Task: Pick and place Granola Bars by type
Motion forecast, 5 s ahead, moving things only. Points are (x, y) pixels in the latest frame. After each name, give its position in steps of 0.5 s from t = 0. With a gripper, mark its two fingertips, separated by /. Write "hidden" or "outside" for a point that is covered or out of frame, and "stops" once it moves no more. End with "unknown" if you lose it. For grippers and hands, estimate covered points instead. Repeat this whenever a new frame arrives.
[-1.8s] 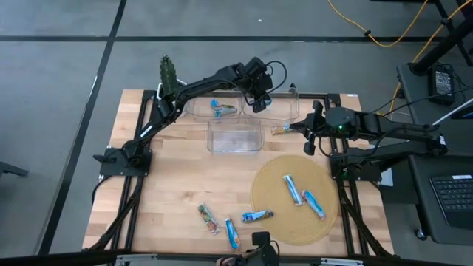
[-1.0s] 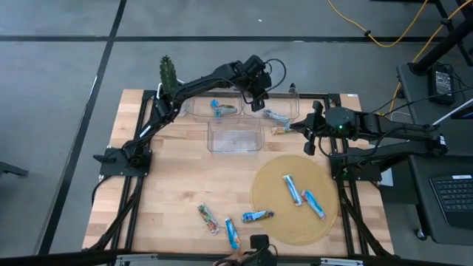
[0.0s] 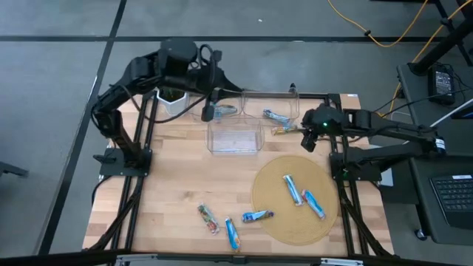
light blue granola bar: (276, 116) (276, 116) (276, 117) (276, 117) (278, 119) (281, 121) stops
golden brown granola bar: (285, 130) (285, 130) (285, 130) (285, 130) (286, 129) (291, 127) (297, 123) (301, 107) (279, 104) (253, 115) (236, 130)
robot's right gripper: (298, 130)/(302, 124) (302, 134)/(309, 121) (297, 136)/(303, 125) (293, 136)/(300, 125) (293, 134)/(297, 127) (301, 135)/(302, 134) (304, 128)/(306, 126) (308, 106)/(310, 105) (286, 103)/(286, 101) (263, 110)/(264, 108) (241, 126)/(241, 124)

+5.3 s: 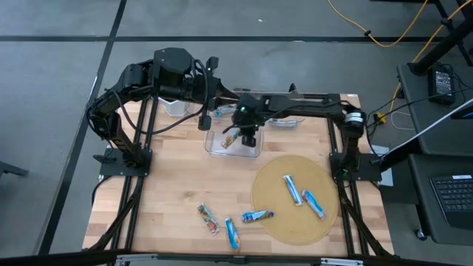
green and red granola bar: (208, 219) (208, 219) (208, 219) (208, 219) (208, 219) (208, 219) (208, 219) (208, 219) (208, 219) (209, 213) (226, 171)
robot's left gripper: (240, 99)/(239, 101) (240, 99)/(239, 101) (239, 99)/(239, 101) (210, 124)/(210, 125) (198, 179)/(197, 180) (191, 201)/(190, 202) (200, 200)/(194, 207) (208, 205)/(198, 214) (208, 207)/(201, 212) (203, 210)/(203, 210) (217, 168)/(217, 168)
robot's right gripper: (239, 135)/(239, 134) (240, 139)/(240, 138) (239, 140)/(240, 135) (255, 124)/(256, 117) (278, 119)/(281, 111) (282, 116)/(285, 108) stops

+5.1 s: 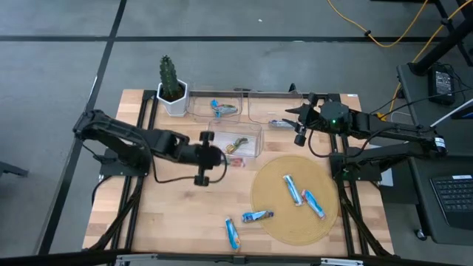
green and red granola bar: (231, 161) (229, 109) (222, 84) (217, 89) (218, 96) (219, 102) (216, 105) (212, 108) stops
robot's left gripper: (221, 161)/(221, 161) (225, 120)/(225, 120) (212, 90)/(212, 90) (205, 97)/(205, 97) (207, 100)/(207, 100) (211, 105)/(211, 105) (209, 105)/(210, 108) (217, 97)/(219, 105) (235, 98)/(236, 106) (236, 104)/(237, 112) (242, 104)/(242, 111)
robot's right gripper: (283, 119)/(285, 111) (281, 107)/(284, 99) (288, 102)/(292, 93) (289, 106)/(292, 98) (288, 106)/(292, 97) (287, 106)/(290, 98) (286, 106)/(290, 98) (292, 120)/(294, 112) (312, 157)/(313, 150) (314, 189)/(316, 183) (314, 201)/(318, 193)

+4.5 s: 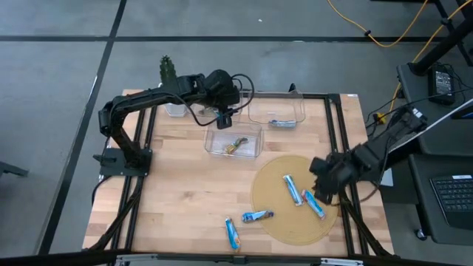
blue and red granola bar: (313, 204) (313, 204) (313, 204) (314, 204) (315, 197) (318, 180) (320, 163) (306, 132) (288, 111) (278, 104) (272, 98)
robot's left gripper: (236, 104)/(237, 112) (242, 104)/(242, 111) (243, 107)/(243, 114) (243, 107)/(243, 115) (243, 107)/(243, 114) (243, 107)/(243, 114) (243, 107)/(243, 114) (260, 106)/(260, 113) (264, 107)/(264, 117) (272, 107)/(273, 119) (277, 104)/(277, 115)
robot's right gripper: (314, 189)/(316, 183) (314, 201)/(318, 193) (311, 205)/(319, 193) (308, 202)/(316, 191) (311, 201)/(314, 197) (323, 182)/(324, 181) (317, 157)/(318, 156) (302, 125)/(302, 124) (288, 108)/(288, 107) (278, 98)/(278, 98) (265, 93)/(265, 92)

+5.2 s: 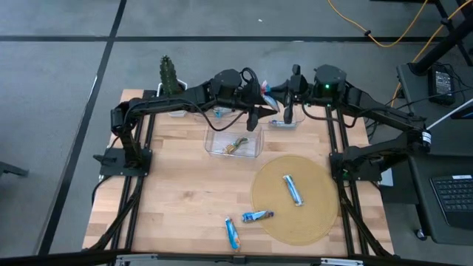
blue and red granola bar: (270, 97) (269, 97) (268, 97) (240, 84) (224, 72) (214, 71) (207, 89) (204, 99) (202, 103) stops
robot's left gripper: (277, 105)/(277, 113) (277, 108)/(277, 109) (277, 107)/(277, 108) (243, 91)/(243, 91) (229, 75)/(229, 75) (219, 82)/(219, 82) (203, 100)/(203, 101) (202, 106)/(202, 106) (197, 106)/(198, 110) (203, 98)/(205, 104) (230, 92)/(231, 99)
robot's right gripper: (264, 93)/(265, 91) (265, 94)/(265, 91) (277, 97)/(278, 90) (294, 105)/(297, 97) (294, 106)/(297, 98) (292, 104)/(294, 96) (293, 105)/(295, 98) (291, 106)/(293, 98) (291, 106)/(293, 98) (295, 115)/(297, 107) (309, 153)/(308, 146)

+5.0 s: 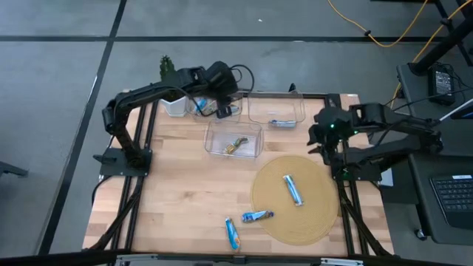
blue and white granola bar: (293, 190) (293, 190) (293, 190) (293, 190) (293, 190) (295, 166) (297, 143) (292, 116) (277, 110) (269, 104) (264, 102)
robot's left gripper: (230, 92)/(231, 99) (236, 95)/(237, 101) (238, 99)/(239, 105) (238, 99)/(239, 106) (238, 99)/(239, 106) (238, 100)/(239, 107) (239, 102)/(240, 109) (256, 102)/(257, 109) (266, 104)/(266, 112) (268, 102)/(268, 115) (268, 101)/(269, 108)
robot's right gripper: (309, 153)/(308, 146) (300, 172)/(301, 167) (291, 177)/(297, 169) (285, 183)/(292, 176) (288, 182)/(291, 178) (298, 171)/(298, 171) (309, 136)/(309, 136) (291, 106)/(291, 106) (280, 104)/(280, 104) (272, 98)/(272, 97) (265, 96)/(265, 96)

